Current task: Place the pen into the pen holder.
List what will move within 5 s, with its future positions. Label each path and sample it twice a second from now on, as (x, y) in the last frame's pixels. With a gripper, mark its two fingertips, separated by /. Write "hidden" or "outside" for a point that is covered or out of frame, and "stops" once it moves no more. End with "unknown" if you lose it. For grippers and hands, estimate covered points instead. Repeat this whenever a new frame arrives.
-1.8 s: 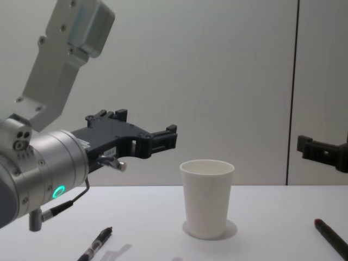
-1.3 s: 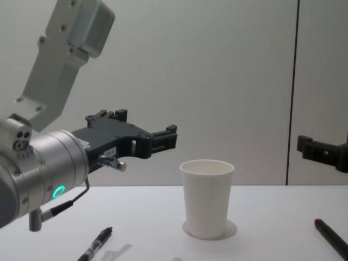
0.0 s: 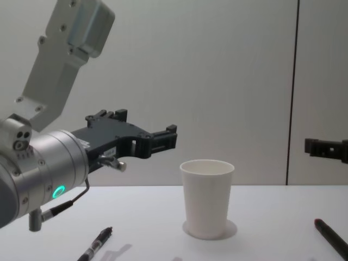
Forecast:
right gripper: (308, 145)/(347, 144) (307, 151)/(347, 150) (306, 158)/(347, 157) (305, 166)/(347, 165) (307, 185)/(347, 184) (303, 195)/(347, 197) (298, 203)/(344, 207) (296, 211)/(341, 214) (295, 216)/(341, 218) (297, 214)/(342, 216) (299, 216)/(341, 217)

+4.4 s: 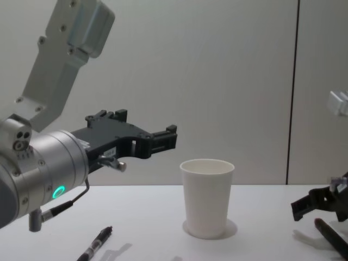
black marker with red ends: (337, 243) (337, 243) (337, 243) (337, 243) (338, 243) (338, 236) (334, 209) (330, 182) (325, 155) (316, 127) (294, 104)
right gripper: (296, 214)/(341, 215) (299, 215)/(343, 216) (303, 219)/(337, 220) (307, 223)/(331, 223) (314, 226)/(324, 226) (314, 219)/(324, 219) (309, 189)/(318, 188) (303, 157)/(312, 155) (297, 127)/(307, 124) (290, 96)/(301, 92) (273, 70)/(284, 66)

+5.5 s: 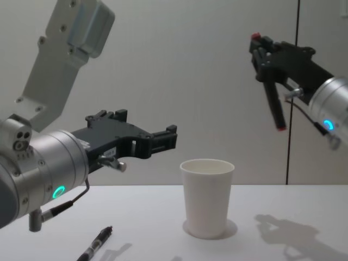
black marker with red ends: (269, 82) (243, 82) (229, 90) (219, 106) (211, 116) (204, 123) (197, 160) (210, 180) (214, 182) (203, 182) (202, 182)
right gripper: (254, 45)/(265, 41) (231, 44)/(243, 41) (218, 53)/(230, 50) (207, 70)/(219, 67) (200, 80)/(212, 78) (193, 88)/(204, 85) (187, 93)/(205, 90) (184, 97)/(213, 93) (188, 94)/(225, 90) (209, 90)/(248, 87) (241, 93)/(283, 90)

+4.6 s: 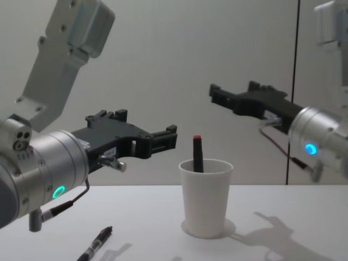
left gripper: (122, 114)/(172, 130) (122, 114)/(172, 130) (122, 114)/(172, 130) (122, 114)/(172, 130) (122, 114)/(172, 130) (122, 116)/(171, 132) (118, 124)/(167, 141) (106, 138)/(154, 156) (90, 155)/(137, 171) (75, 171)/(120, 187) (71, 184)/(116, 199)
right gripper: (214, 90)/(253, 86) (248, 94)/(290, 91) (283, 99)/(328, 95) (309, 113)/(347, 110) (323, 122)/(347, 121) (329, 126)/(347, 125) (331, 127)/(347, 126) stops

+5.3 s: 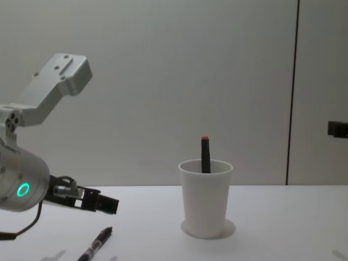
black ballpoint pen: (91, 251) (91, 251) (91, 251) (91, 251) (91, 251) (91, 251) (89, 252) (86, 251) (84, 242) (85, 205) (92, 163)
left gripper: (70, 190)/(115, 207) (65, 205)/(111, 222) (64, 219)/(110, 237) (63, 231)/(110, 250) (61, 237)/(108, 255) (66, 245)/(100, 258) (75, 252)/(89, 258) (78, 252)/(84, 256) (76, 244)/(82, 248) (76, 210)/(82, 214) (82, 168)/(89, 172)

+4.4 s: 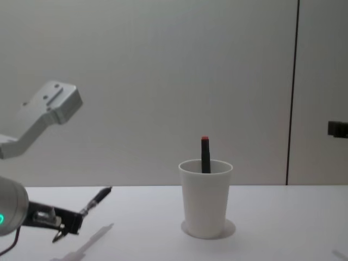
black ballpoint pen: (83, 214) (91, 171) (113, 131) (145, 113) (178, 104) (207, 103) (234, 101) (251, 102) (264, 102) (267, 103) (268, 103)
left gripper: (75, 218)/(80, 222) (81, 176)/(88, 181) (100, 138)/(107, 143) (130, 121)/(138, 126) (161, 114)/(169, 118) (190, 112)/(198, 117) (216, 111)/(225, 116) (233, 111)/(242, 117) (246, 113)/(255, 118) (249, 113)/(258, 118) (250, 113)/(259, 118)

